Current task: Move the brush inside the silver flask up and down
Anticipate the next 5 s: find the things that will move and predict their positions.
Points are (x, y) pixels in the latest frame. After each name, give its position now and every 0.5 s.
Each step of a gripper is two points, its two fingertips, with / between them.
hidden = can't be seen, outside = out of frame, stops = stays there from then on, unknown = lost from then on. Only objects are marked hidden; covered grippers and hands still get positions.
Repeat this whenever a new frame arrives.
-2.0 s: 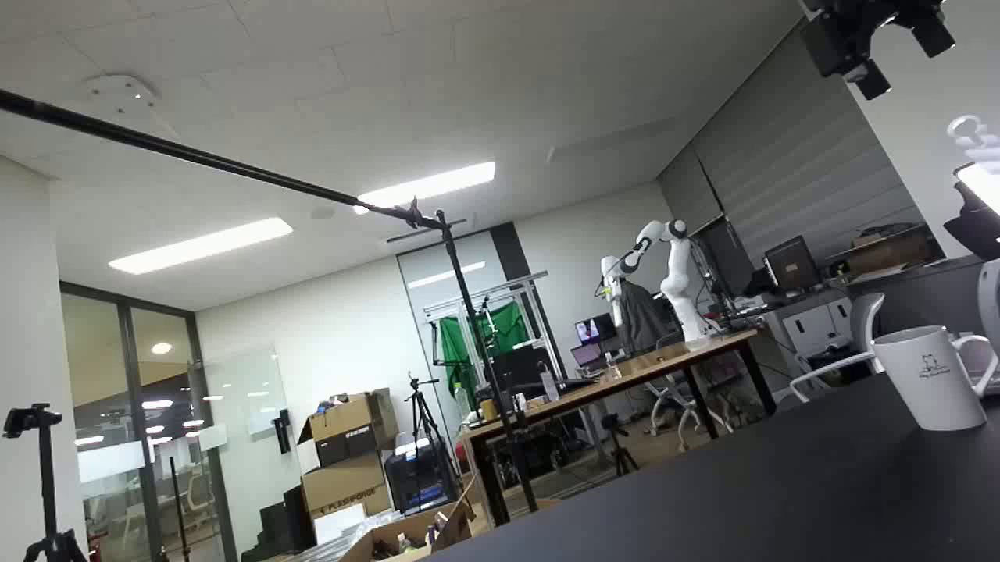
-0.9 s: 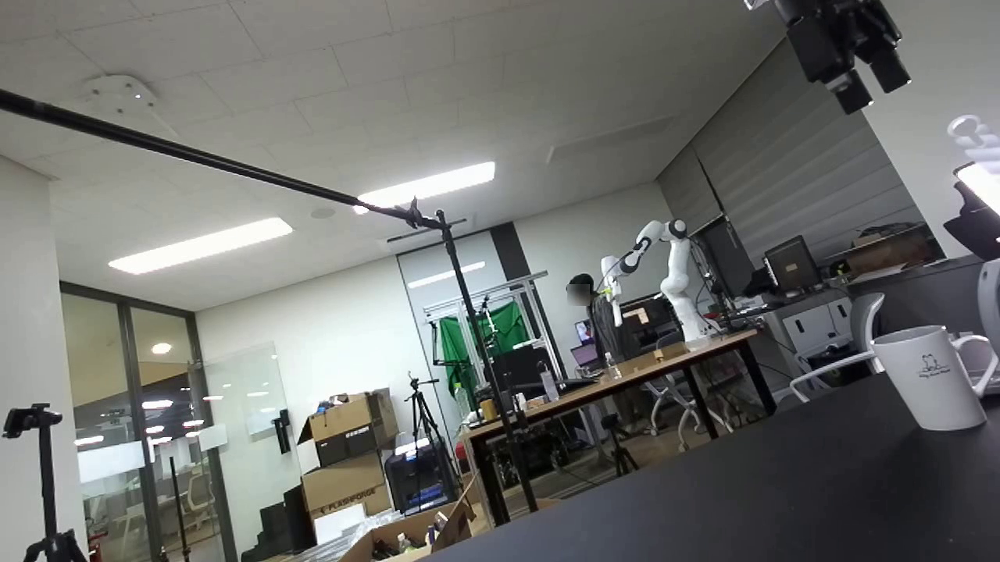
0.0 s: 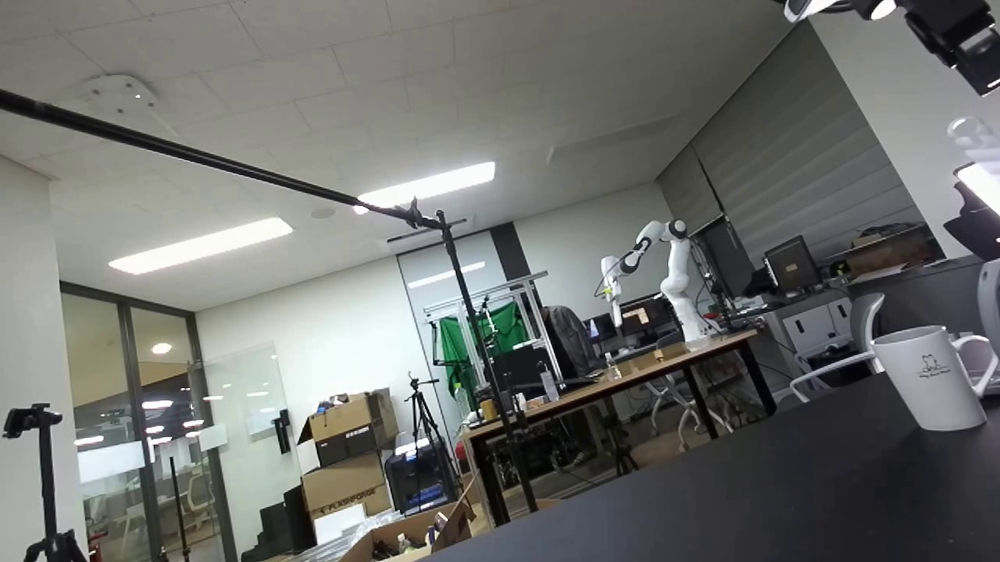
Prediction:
white twisted-handle brush: (987, 165) (987, 165) (987, 165) (987, 165) (987, 165) (987, 164) (987, 162) (988, 163) (991, 175) (995, 184) (990, 199)
gripper: (995, 88)/outside (978, 129)/(989, 129) (975, 180)/(978, 184) outside outside (958, 192)/(993, 169) (984, 193)/outside (964, 175)/outside (981, 179)/outside (986, 163)/(996, 156) (965, 133)/(968, 129)

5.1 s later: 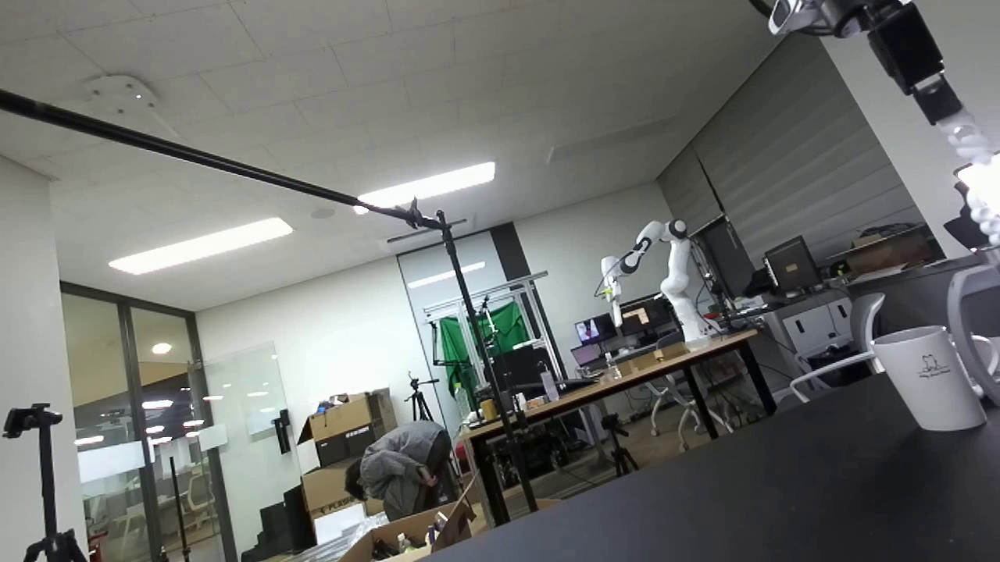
white twisted-handle brush: (987, 205) (979, 199) (983, 240) (973, 213) (968, 211) (964, 212) (957, 230) (959, 235) (964, 225) (977, 216) (990, 220)
gripper: (948, 120)/(950, 117) (919, 104)/(915, 105) (944, 177)/(939, 180) (896, 121)/(890, 125) (931, 179)/(925, 182) (901, 162)/(895, 165) (880, 144)/(873, 145) (911, 202)/(905, 204) (883, 135)/(878, 135) (950, 172)/(946, 173) (931, 147)/(928, 149)

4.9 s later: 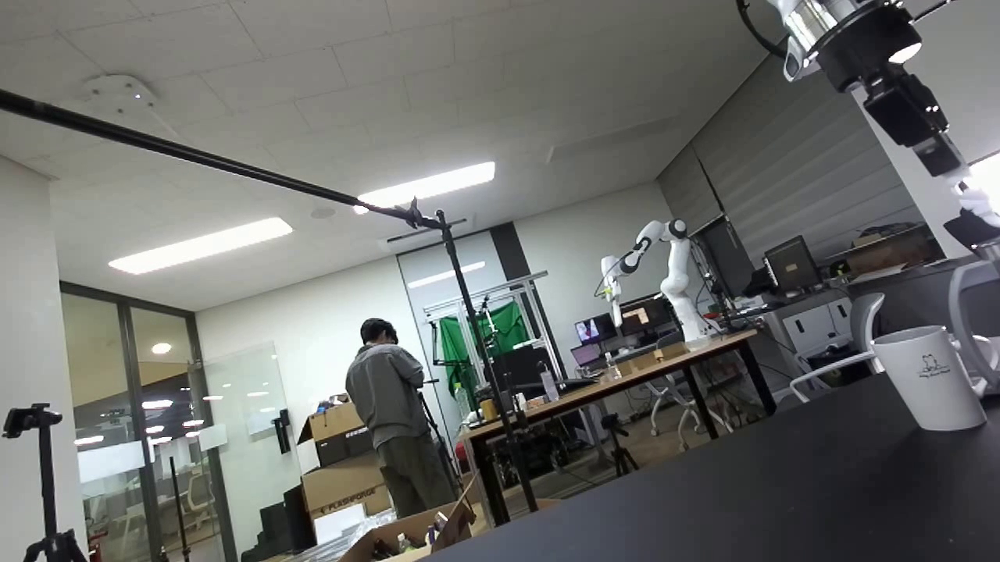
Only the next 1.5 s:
gripper: (950, 169)/(947, 171) (905, 109)/(901, 109) (968, 173)/(965, 173) (946, 164)/(944, 165)

